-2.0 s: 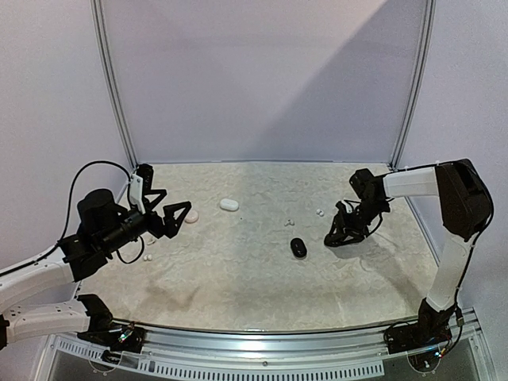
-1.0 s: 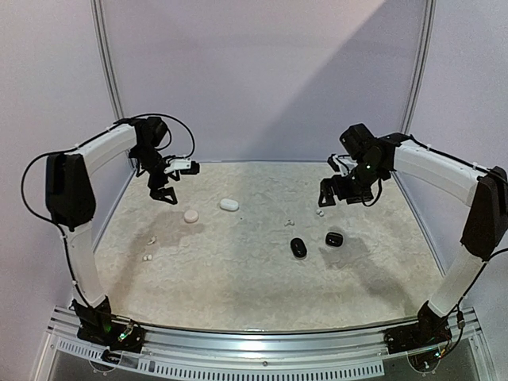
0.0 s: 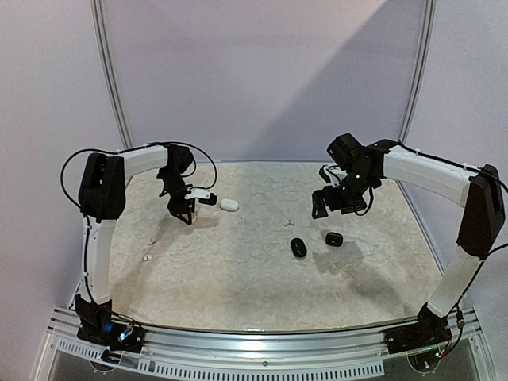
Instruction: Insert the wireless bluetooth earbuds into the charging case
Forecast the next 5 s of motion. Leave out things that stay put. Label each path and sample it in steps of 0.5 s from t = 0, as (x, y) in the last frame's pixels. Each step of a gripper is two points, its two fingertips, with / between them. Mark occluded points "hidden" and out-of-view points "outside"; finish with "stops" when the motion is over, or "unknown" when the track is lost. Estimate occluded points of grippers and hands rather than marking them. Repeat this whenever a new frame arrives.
round pink charging case: (190, 216) (187, 221) (194, 245) (204, 252) (210, 256) stops
white earbud: (152, 240) (152, 240) (152, 240) (152, 240) (152, 240) (152, 240) (152, 240) (153, 242) (154, 244) (166, 250) (184, 260)
robot's left gripper: (192, 212)/(189, 223) (186, 220)/(188, 229) (191, 241)/(202, 245) (196, 246)/(221, 253) (162, 214)/(170, 221) (147, 226)/(159, 236) (150, 234)/(159, 240) (152, 238)/(158, 240) (155, 242)/(161, 243) (166, 248)/(171, 248) (192, 259)/(197, 259)
robot's right gripper: (313, 217)/(341, 212) (316, 217)/(344, 213) (309, 220)/(338, 215) (302, 225)/(331, 219) (294, 225)/(323, 219) (293, 226)/(322, 220) (293, 227)/(322, 220) (294, 229)/(322, 222) (294, 229)/(323, 222) (292, 231)/(321, 224) (283, 222)/(311, 219)

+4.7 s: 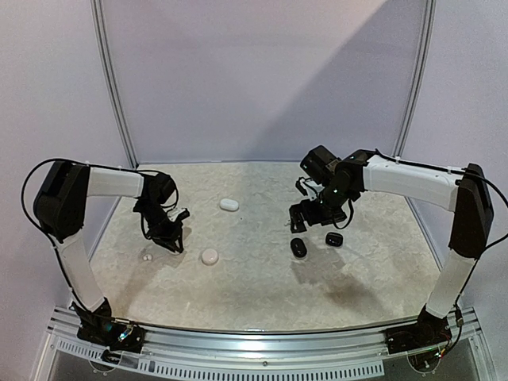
round pink charging case: (210, 256) (210, 256) (210, 256) (210, 256) (210, 256) (210, 256) (210, 256) hidden hidden hidden (219, 252)
white earbud: (175, 252) (192, 267) (191, 269) (191, 270) (191, 271) (191, 271) (191, 271) (191, 271) hidden hidden hidden
white earbud: (289, 223) (289, 223) (289, 223) (283, 224) (277, 229) hidden (285, 239) hidden hidden hidden hidden
robot's left gripper: (177, 250)/(182, 251) (195, 261)/(200, 261) (193, 264)/(199, 264) (187, 263)/(194, 264) (190, 266)/(196, 266) (192, 267)/(197, 267) (189, 261)/(198, 262) (162, 240)/(173, 238) stops
robot's right gripper: (292, 231)/(320, 224) (277, 211)/(301, 211) (279, 212)/(297, 212) (279, 219)/(291, 218) (271, 225)/(281, 224) (262, 245)/(272, 242) (234, 249)/(254, 240) (191, 259)/(208, 242) (183, 266)/(192, 258) (191, 273)/(195, 268) (216, 285)/(219, 280)

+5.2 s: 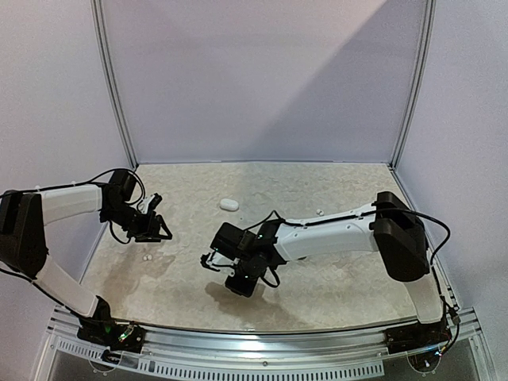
robot's right gripper: (234, 291)/(238, 283) (242, 288)/(253, 273) (232, 293)/(243, 281) (236, 291)/(244, 284) (239, 287)/(242, 284) (236, 297)/(240, 297) (247, 283)/(258, 283) (256, 276)/(263, 272) (238, 291)/(242, 287) (244, 287)/(248, 283) (247, 281)/(252, 277)

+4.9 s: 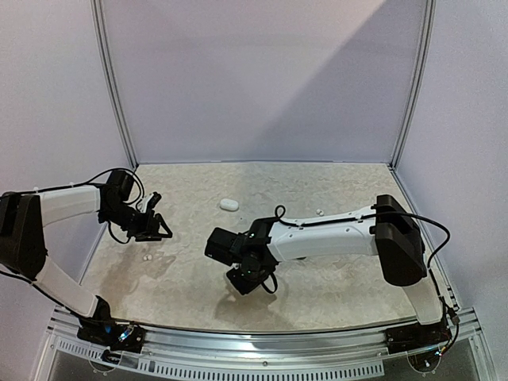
robot's left gripper: (161, 237)/(171, 234) (161, 238)/(172, 235) (162, 239)/(172, 236) (160, 236)/(170, 233) (149, 231)/(165, 229) (147, 232)/(166, 229) (147, 232)/(166, 229) (148, 232)/(166, 229) (153, 211)/(163, 210) (153, 204)/(151, 215) (160, 207)/(161, 216)
robot's right gripper: (247, 282)/(251, 278) (251, 276)/(258, 272) (261, 270)/(267, 266) (224, 256)/(242, 243) (209, 253)/(232, 234) (212, 255)/(232, 239) (215, 254)/(231, 241) (220, 254)/(231, 244) (198, 252)/(204, 235) (179, 231)/(183, 210) (164, 227)/(169, 205)

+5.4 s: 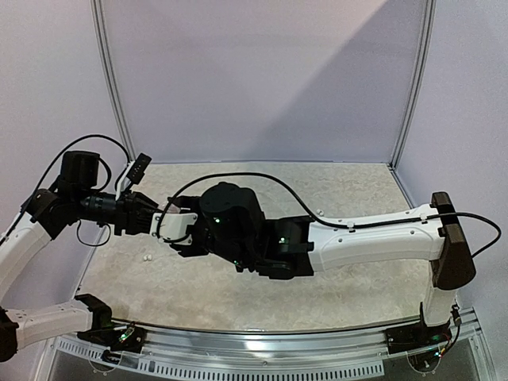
round pink charging case: (171, 210) (166, 210) (165, 222) (165, 233) (171, 240) (171, 236) stops
robot's left gripper: (170, 216)/(170, 219) (166, 214)/(165, 218) (165, 226)/(164, 233) (168, 236)/(167, 243) (169, 235)/(167, 260) (178, 236)/(175, 250) stops
robot's right gripper: (164, 225)/(168, 202) (166, 241)/(177, 194) (173, 239)/(180, 212) (170, 239)/(171, 232) (177, 246)/(178, 239) (176, 241)/(177, 234) (176, 240)/(177, 233) (176, 240)/(177, 232) (175, 237)/(177, 230) (175, 237)/(177, 230) (175, 238)/(179, 222)

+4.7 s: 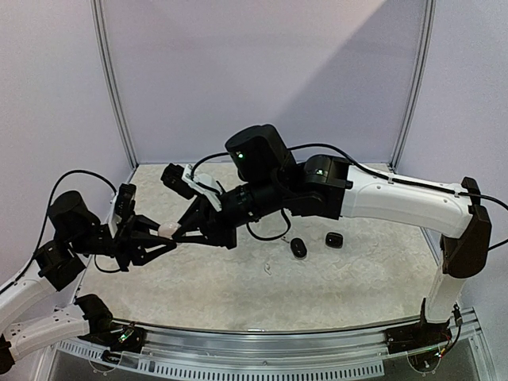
white earbud: (285, 239) (285, 239) (285, 239) (285, 239) (285, 239) (285, 239) (285, 239) (285, 239) (280, 241) (275, 245) (275, 245)
robot's left gripper: (177, 236)/(175, 244) (178, 241)/(177, 249) (178, 246)/(176, 254) (181, 241)/(180, 248) (176, 238)/(176, 245) (172, 237)/(172, 245) stops
robot's right gripper: (175, 237)/(177, 230) (176, 239)/(181, 222) (179, 229)/(185, 216) (179, 226)/(186, 212) (227, 177)/(243, 171) (276, 223)/(287, 217) (289, 225)/(293, 223) (289, 237)/(291, 235) (282, 244)/(283, 243) (280, 245)/(283, 243) (270, 237)/(282, 231)

